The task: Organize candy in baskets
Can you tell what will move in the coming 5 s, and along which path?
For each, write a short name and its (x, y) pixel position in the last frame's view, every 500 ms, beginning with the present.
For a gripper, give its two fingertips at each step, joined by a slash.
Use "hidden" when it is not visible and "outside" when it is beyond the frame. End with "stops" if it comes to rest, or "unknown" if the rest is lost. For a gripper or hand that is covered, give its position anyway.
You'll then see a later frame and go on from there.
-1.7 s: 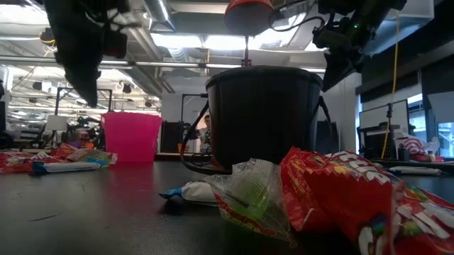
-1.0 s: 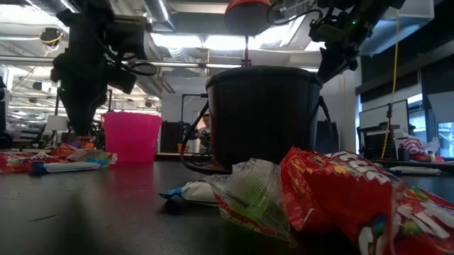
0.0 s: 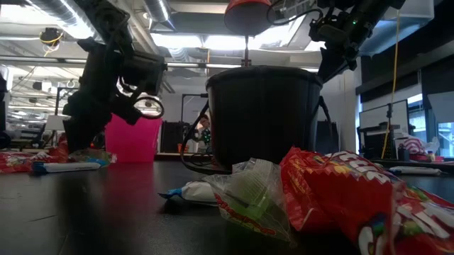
red Skittles packet: (68, 149) (94, 143) (142, 95) (222, 38) (257, 48) (260, 45) hidden hidden hidden hidden hidden
left gripper: (71, 157)/(77, 152) (96, 145)/(100, 143) (139, 91)/(143, 89) (218, 34)/(221, 32) (256, 40)/(257, 38) (257, 30)/(259, 28) (253, 35)/(250, 21) (245, 7)/(242, 0) (239, 3)/(236, 0) stops
right gripper: (319, 85)/(317, 83) (319, 85)/(317, 83) (319, 85)/(317, 83) (320, 84)/(318, 81) (331, 74)/(328, 71) (365, 74)/(361, 72) (384, 98)/(379, 97) (417, 141)/(413, 139) (412, 166)/(408, 164) (407, 167)/(403, 164) (400, 142)/(397, 140)

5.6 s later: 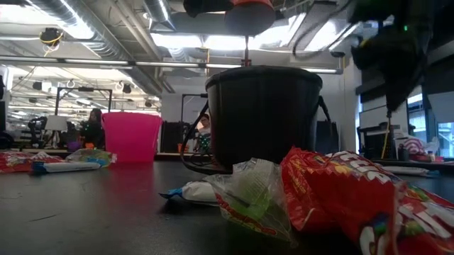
white Hershey's bar: (407, 171) (407, 171) (407, 171) (409, 164) (404, 122) (419, 73) hidden hidden hidden hidden hidden
right gripper: (392, 113)/(389, 110) (411, 165)/(402, 162) (406, 178)/(404, 174) (411, 168)/(409, 165) (410, 123)/(407, 120) (432, 71)/(428, 68) outside outside outside outside (445, 76)/(438, 72)

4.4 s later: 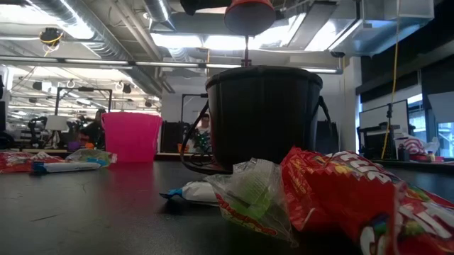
left gripper: (236, 4)/(233, 0) (236, 4)/(233, 0) (234, 6)/(232, 1) (232, 8)/(230, 2) (231, 8)/(229, 2) (231, 8)/(229, 2) (231, 13)/(229, 8) (232, 18)/(228, 12) (228, 14)/(225, 7) (219, 14)/(217, 4) (209, 15)/(209, 2)
right gripper: outside (445, 76)/(438, 72) outside outside outside (431, 50)/(426, 48) (430, 46)/(422, 45) (409, 50)/(398, 47) (375, 79)/(362, 75) (370, 117)/(352, 113) (365, 154)/(341, 151)

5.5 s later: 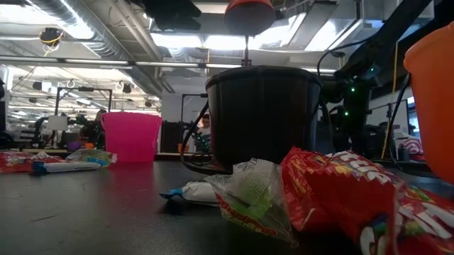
white Hershey's bar: hidden hidden hidden hidden (371, 166) (371, 165) (371, 164) (372, 164) (374, 128) (387, 84) (388, 21)
left gripper: (201, 28)/(201, 13) (201, 28)/(201, 13) (201, 27)/(201, 10) (202, 23)/(202, 6) (204, 18)/(203, 2) stops
right gripper: (362, 165)/(345, 164) (355, 165)/(352, 164) (347, 134)/(344, 132) (357, 141)/(353, 139) (371, 159)/(367, 157) (372, 161)/(368, 159) (373, 163)/(370, 161) (375, 166)/(372, 164) (375, 125)/(372, 123) (392, 80)/(389, 78) (399, 21)/(397, 19)

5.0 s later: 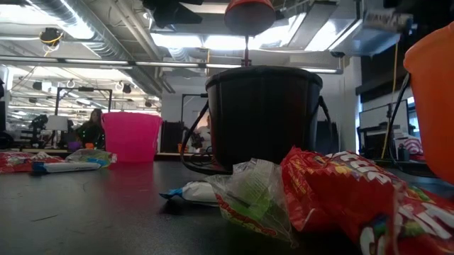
white Hershey's bar: (388, 21) (411, 18) hidden hidden hidden hidden hidden hidden hidden hidden hidden
orange candy in clear wrapper: hidden hidden hidden hidden hidden hidden hidden hidden (360, 144) (352, 114) (339, 86)
left gripper: (203, 21)/(203, 3) (203, 21)/(203, 3) (203, 21)/(204, 3) (204, 21)/(204, 3) (203, 21)/(204, 3) (202, 22)/(203, 5) (201, 24)/(201, 7) (200, 24)/(200, 7) (200, 22)/(200, 5) (205, 23)/(206, 6) (231, 27)/(234, 11)
right gripper: (399, 21)/(397, 19) (422, 17)/(419, 15) outside (412, 57)/(404, 51) (377, 101)/(368, 98) (368, 130)/(360, 128) (366, 156)/(360, 154) (364, 161)/(362, 160) (363, 142)/(361, 140) (357, 110)/(354, 108) (345, 83)/(342, 80)

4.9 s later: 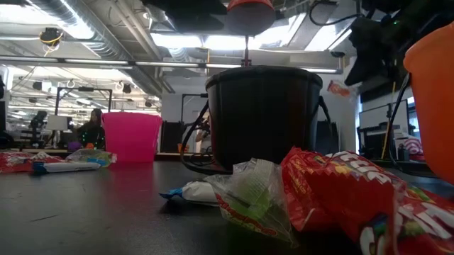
orange candy in clear wrapper: (341, 89) (328, 74) (336, 116) hidden hidden hidden hidden hidden hidden hidden hidden
left gripper: (224, 27)/(228, 11) (260, 25)/(260, 10) (273, 41)/(281, 26) (281, 45)/(290, 30) (277, 35)/(283, 21) (271, 26)/(275, 14) stops
right gripper: (348, 86)/(345, 83) (334, 70)/(332, 67) (330, 61)/(326, 57) (337, 80)/(332, 76) (344, 119)/(339, 116) (346, 148)/(340, 146) (348, 157)/(341, 154) (352, 164)/(347, 160) (358, 164)/(352, 161) (363, 165)/(357, 162) (366, 170)/(362, 167)

